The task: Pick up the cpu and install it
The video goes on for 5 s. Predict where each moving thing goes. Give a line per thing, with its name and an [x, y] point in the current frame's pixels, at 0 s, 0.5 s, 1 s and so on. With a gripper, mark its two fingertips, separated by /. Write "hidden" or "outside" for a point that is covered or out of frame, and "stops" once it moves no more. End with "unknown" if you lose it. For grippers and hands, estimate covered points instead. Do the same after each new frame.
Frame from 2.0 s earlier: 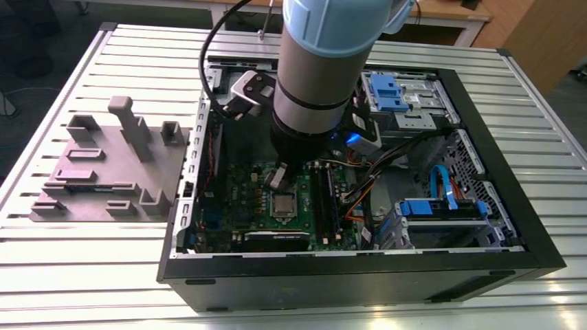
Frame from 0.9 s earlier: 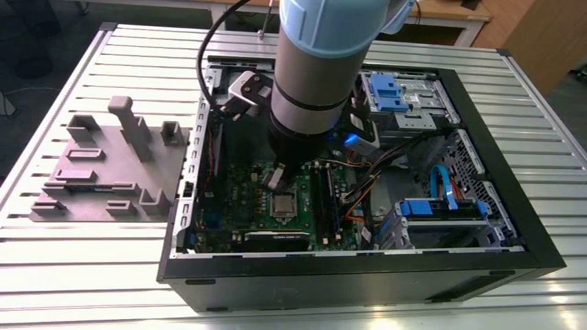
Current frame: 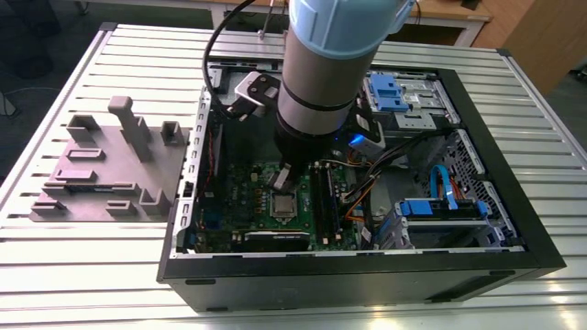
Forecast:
gripper: [294, 186]/[293, 186] [302, 186]/[302, 186] [306, 183]/[305, 184] [308, 179]/[308, 180] [313, 176]/[313, 176] [315, 171]/[315, 171] [317, 167]/[317, 167] [316, 163]/[316, 163] [314, 162]/[314, 162] stops

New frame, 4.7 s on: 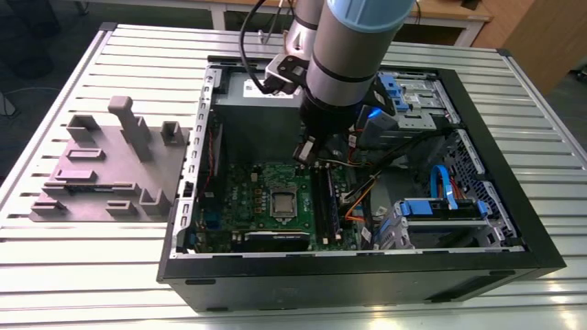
gripper: [312, 162]/[312, 163] [312, 165]/[311, 165] [310, 166]/[310, 166] [309, 167]/[309, 167] [309, 170]/[309, 170] [309, 172]/[309, 172] stops

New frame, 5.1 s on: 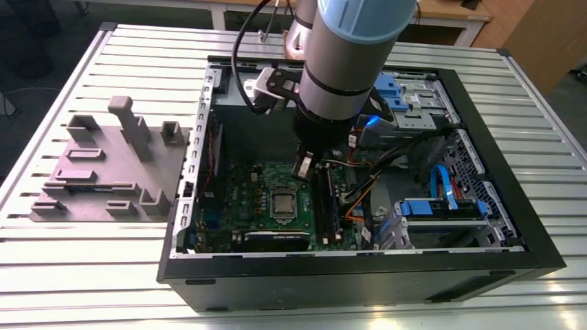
gripper: [307, 175]/[307, 175] [306, 175]/[306, 176] [306, 176]/[306, 176] [306, 176]/[306, 176] [306, 176]/[306, 176] [306, 176]/[306, 176] [305, 177]/[305, 177] [305, 180]/[305, 181] [305, 183]/[305, 184] [305, 186]/[305, 187] [305, 190]/[305, 190]

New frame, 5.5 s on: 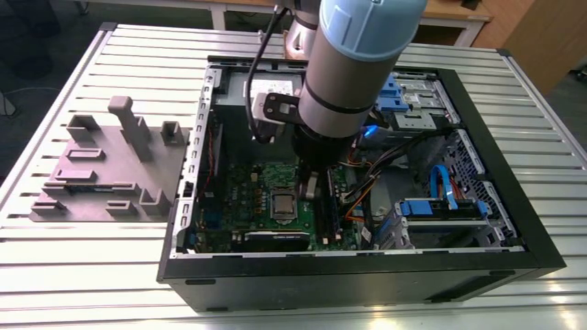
gripper: [305, 193]/[305, 194] [306, 195]/[305, 195] [306, 196]/[306, 196] [305, 198]/[305, 198] [305, 200]/[305, 200] [305, 203]/[305, 203] [305, 207]/[305, 207] [305, 208]/[305, 209] [305, 210]/[305, 211] stops

